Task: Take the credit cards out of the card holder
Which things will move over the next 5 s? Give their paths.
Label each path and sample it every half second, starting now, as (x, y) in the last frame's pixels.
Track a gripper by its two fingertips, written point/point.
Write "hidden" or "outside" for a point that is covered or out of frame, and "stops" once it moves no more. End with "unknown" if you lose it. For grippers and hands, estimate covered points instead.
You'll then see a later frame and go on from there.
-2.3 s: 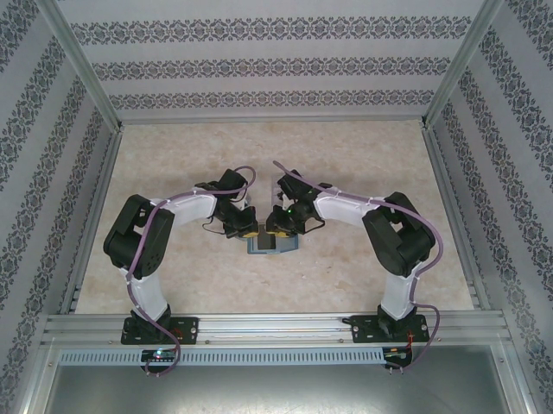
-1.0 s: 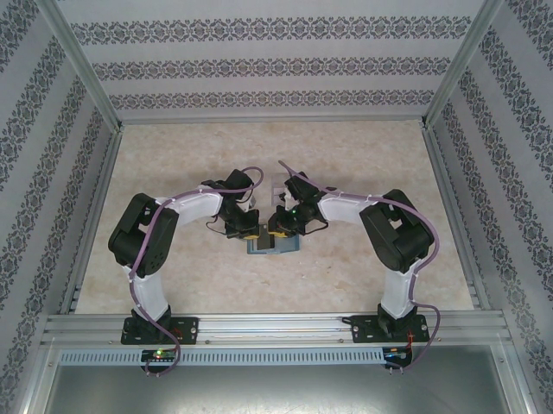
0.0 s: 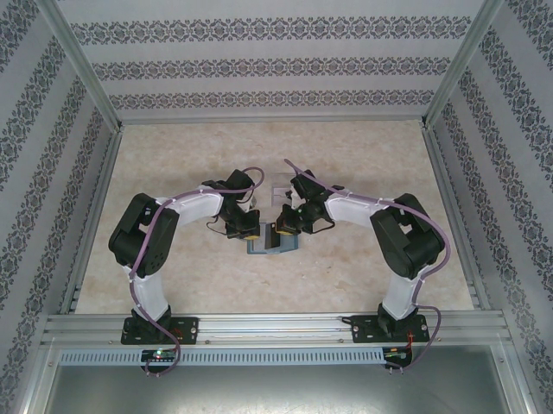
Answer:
black credit card: (273, 235) (276, 232) (280, 228) (285, 218) (292, 199) (294, 183) (291, 175) (289, 177) (290, 183) stops
robot's left gripper: (256, 237)/(256, 237) (254, 236)/(255, 236) (257, 225)/(260, 224) (258, 220)/(260, 219) (258, 220)/(260, 219) (255, 227)/(257, 226) stops
robot's right gripper: (279, 231)/(279, 231) (285, 231)/(286, 231) (285, 226)/(285, 226) (288, 215)/(289, 215) (293, 194)/(293, 194) (294, 181)/(295, 181) (290, 171)/(290, 170) (287, 176)/(287, 175) (287, 182)/(287, 174) (288, 177)/(289, 165) (289, 184)/(291, 168)

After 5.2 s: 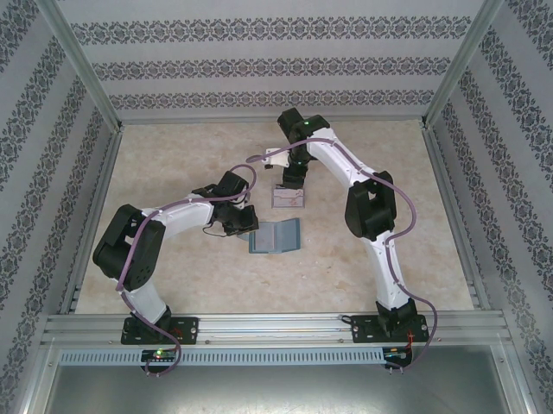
robot's left gripper: (254, 229)/(256, 228) (254, 229)/(256, 228) (254, 229)/(256, 228) (254, 229)/(256, 228) (255, 229)/(256, 228) (254, 229)/(256, 228) (254, 229)/(256, 228) (253, 229)/(254, 229) (251, 232)/(251, 232) (250, 238)/(250, 237) (250, 238)/(250, 238)
robot's right gripper: (291, 185)/(292, 168) (290, 183)/(292, 167) (289, 186)/(292, 170) (289, 179)/(292, 162) (288, 168)/(291, 150) (287, 168)/(291, 151) (289, 173)/(292, 156) (285, 171)/(293, 155) (270, 192)/(278, 191) (253, 222)/(257, 223) (255, 231)/(257, 232)

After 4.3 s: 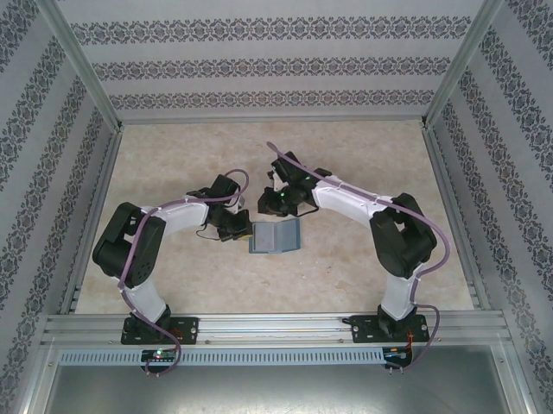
robot's left gripper: (251, 235)/(251, 235) (250, 238)/(250, 238) (250, 238)/(250, 238) (250, 238)/(250, 238) (250, 238)/(250, 238) (250, 238)/(250, 238) (250, 238)/(250, 238) (253, 231)/(253, 231) (264, 234)/(264, 234) stops
robot's right gripper: (260, 211)/(265, 212) (254, 229)/(257, 229) (257, 234)/(260, 236) (261, 234)/(271, 237) (271, 234)/(288, 235) (282, 235)/(299, 235) (290, 237)/(306, 236) (281, 222)/(291, 224) (269, 225)/(274, 227) (268, 230)/(273, 232) (272, 231)/(277, 232)

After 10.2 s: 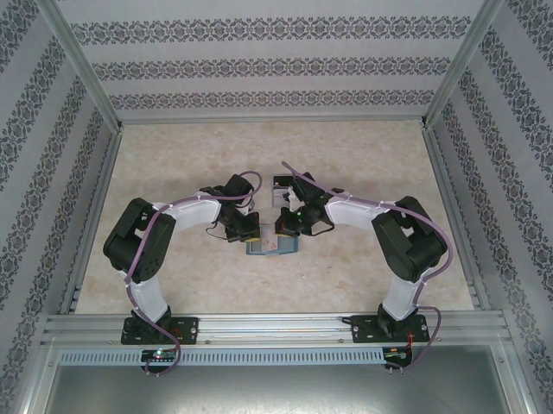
pale pink floral credit card: (270, 237) (273, 237) (277, 236) (285, 227) (297, 207) (312, 182) (302, 185) (295, 189) (291, 191) (290, 193) (288, 197)
robot's left gripper: (257, 239)/(257, 239) (257, 239)/(257, 239) (257, 239)/(257, 239) (257, 239)/(258, 239) (251, 230)/(252, 229) (245, 236)/(246, 235) (247, 242)/(249, 241) stops
robot's right gripper: (277, 233)/(277, 234) (286, 232)/(287, 232) (278, 234)/(282, 234) (281, 227)/(281, 227) (306, 202)/(307, 202) (306, 178)/(306, 178) (295, 181)/(295, 181) (290, 186)/(290, 186) (289, 191)/(289, 190) (291, 192)/(291, 188) (289, 183)/(291, 178)

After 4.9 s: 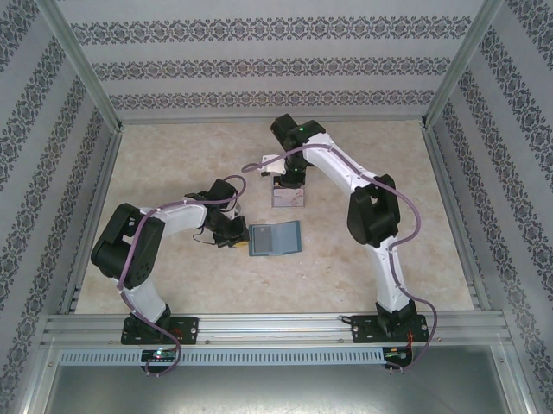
robot's right gripper: (290, 185)/(290, 180) (286, 182)/(290, 178) (283, 208)/(286, 208) (263, 226)/(266, 228) (255, 235)/(259, 236) (258, 238)/(262, 240) (266, 236)/(274, 237) (269, 235)/(274, 235) (257, 238)/(261, 239) (263, 238)/(273, 239) (266, 239)/(273, 239)

